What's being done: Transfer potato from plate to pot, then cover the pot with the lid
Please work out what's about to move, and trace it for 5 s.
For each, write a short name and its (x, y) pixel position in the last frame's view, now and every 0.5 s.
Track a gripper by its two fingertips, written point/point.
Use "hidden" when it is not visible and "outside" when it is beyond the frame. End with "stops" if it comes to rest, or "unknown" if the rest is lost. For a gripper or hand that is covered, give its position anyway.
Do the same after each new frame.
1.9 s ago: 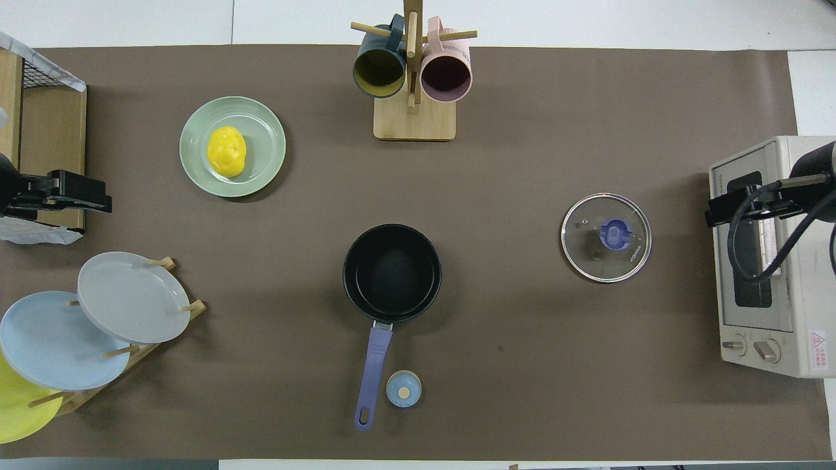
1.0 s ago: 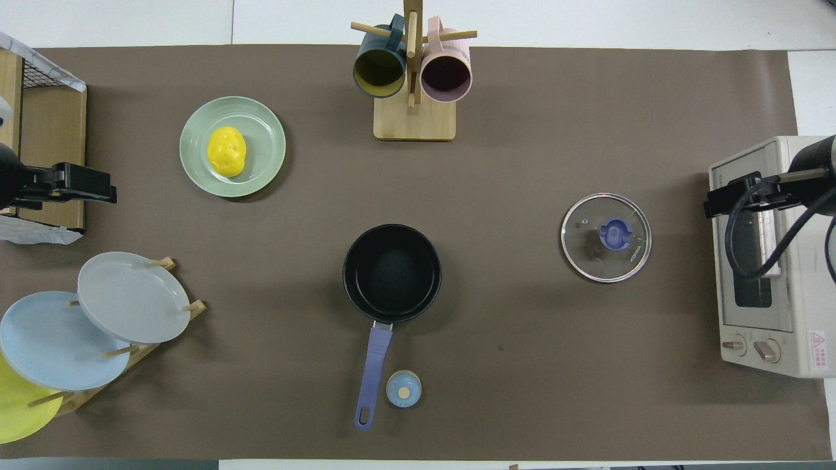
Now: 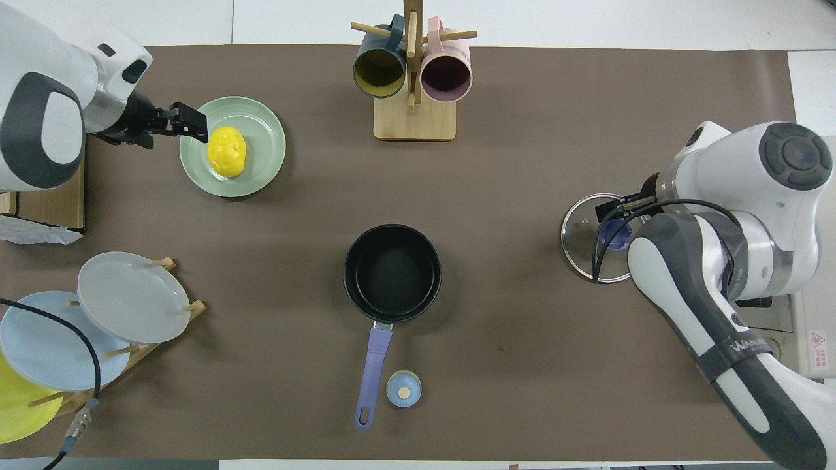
yellow potato: (227, 151) (227, 151) (227, 151) (227, 151) (227, 151) (218, 144) (268, 201) (351, 259) (391, 279) (396, 284) (394, 287)
glass lid with blue knob: (606, 238) (606, 238) (606, 238) (606, 238) (606, 238) (608, 237) (618, 220) (632, 210) (632, 210) (628, 210) (623, 212)
robot's left gripper: (204, 134)/(154, 141) (243, 142)/(197, 144) (245, 141)/(200, 143) (244, 136)/(198, 139) (244, 140)/(206, 144) (236, 129)/(206, 134) (260, 169)/(220, 179) (379, 247)/(343, 254) (405, 262)/(373, 265) (410, 269)/(379, 272) (411, 274)/(380, 277)
robot's right gripper: (649, 205)/(601, 216) (641, 222)/(595, 234) (637, 229)/(592, 241) (633, 229)/(590, 241) (627, 230)/(594, 240) (627, 231)/(596, 240) (638, 208)/(604, 220) (669, 192)/(628, 207) (661, 194)/(621, 208) (660, 194)/(620, 209) (653, 196)/(613, 210)

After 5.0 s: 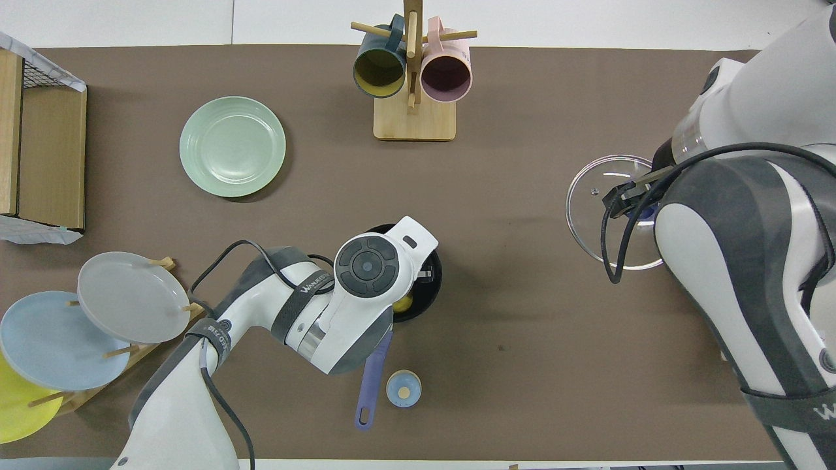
glass lid with blue knob: (623, 211) (618, 213) (492, 236) (428, 253) (398, 272) (394, 274) stops
robot's left gripper: (411, 274)/(380, 277) (385, 249)/(332, 253) (244, 189)/(179, 200) (125, 191)/(58, 197) (122, 193)/(55, 200) (89, 196)/(17, 204) (84, 204)/(10, 211) stops
robot's right gripper: (653, 196)/(613, 210) (649, 197)/(609, 211) (538, 218)/(496, 229) (440, 248)/(402, 256) (419, 270)/(382, 278) (410, 273)/(374, 282) (408, 271)/(373, 280) (409, 267)/(374, 277) (408, 266)/(373, 274) (414, 263)/(373, 273) (437, 242)/(384, 252)

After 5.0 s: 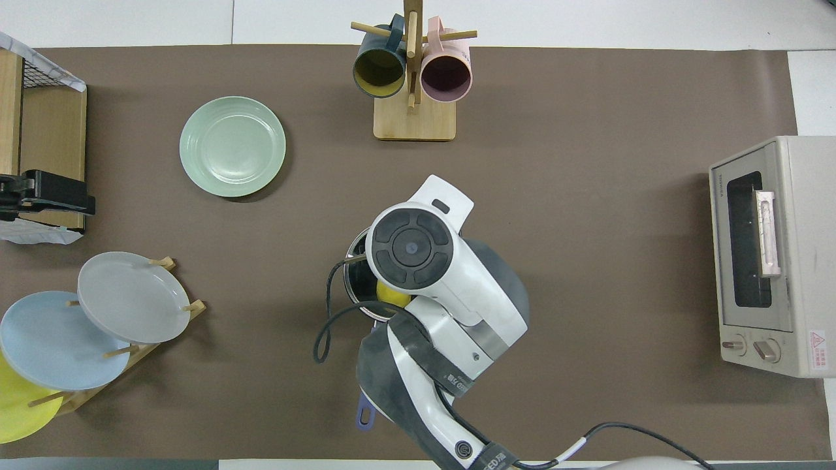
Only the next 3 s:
robot's left gripper: (85, 204)/(10, 211) (78, 208)/(2, 216) (117, 182)/(49, 189) (80, 201)/(5, 208) (92, 201)/(19, 208) stops
robot's right gripper: (439, 240)/(385, 249) (444, 233)/(387, 238) (552, 202)/(492, 209) (698, 199)/(630, 205) (742, 209)/(672, 210) (769, 208)/(697, 212) (768, 208)/(696, 212)

